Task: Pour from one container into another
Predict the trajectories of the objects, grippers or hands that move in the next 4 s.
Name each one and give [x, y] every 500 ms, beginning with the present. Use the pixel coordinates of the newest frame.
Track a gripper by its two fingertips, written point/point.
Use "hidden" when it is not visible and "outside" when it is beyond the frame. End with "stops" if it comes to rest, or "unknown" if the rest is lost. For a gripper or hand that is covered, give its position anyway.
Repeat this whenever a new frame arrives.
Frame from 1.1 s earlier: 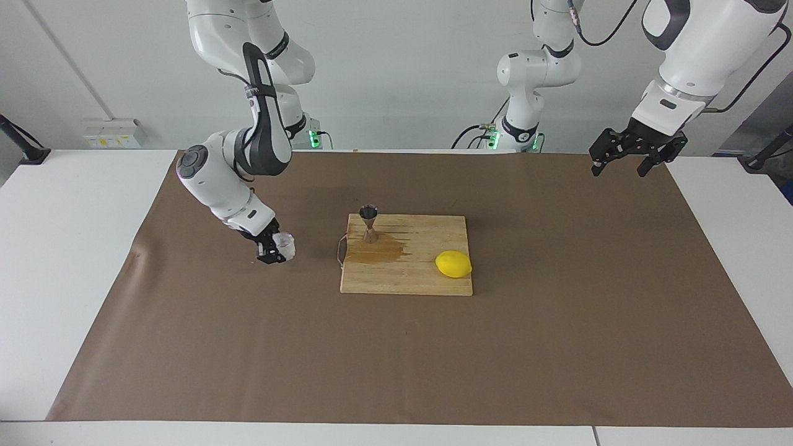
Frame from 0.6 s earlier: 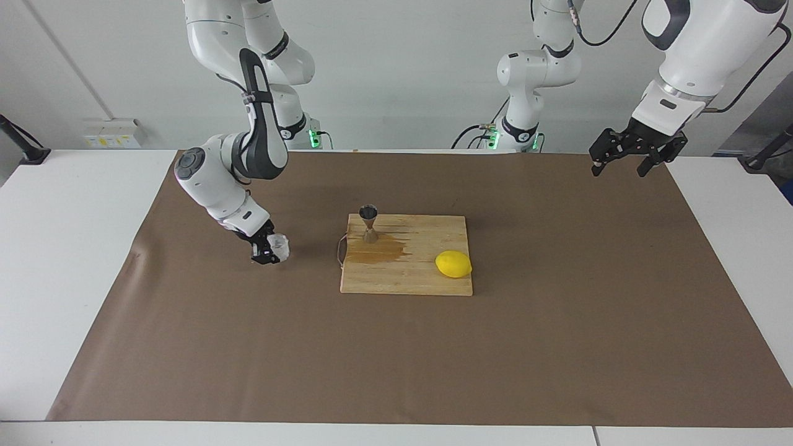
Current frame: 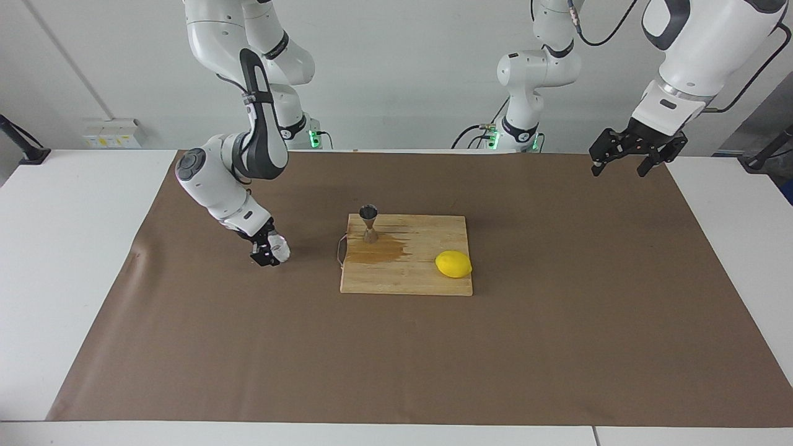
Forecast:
robot's right gripper: [277, 264]/[278, 240] [276, 251]/[278, 223] [262, 232]/[274, 202] [240, 201]/[269, 175] [216, 192]/[261, 177] [219, 175]/[265, 172] [217, 174]/[262, 172] [207, 172]/[251, 174] [197, 166]/[240, 168]

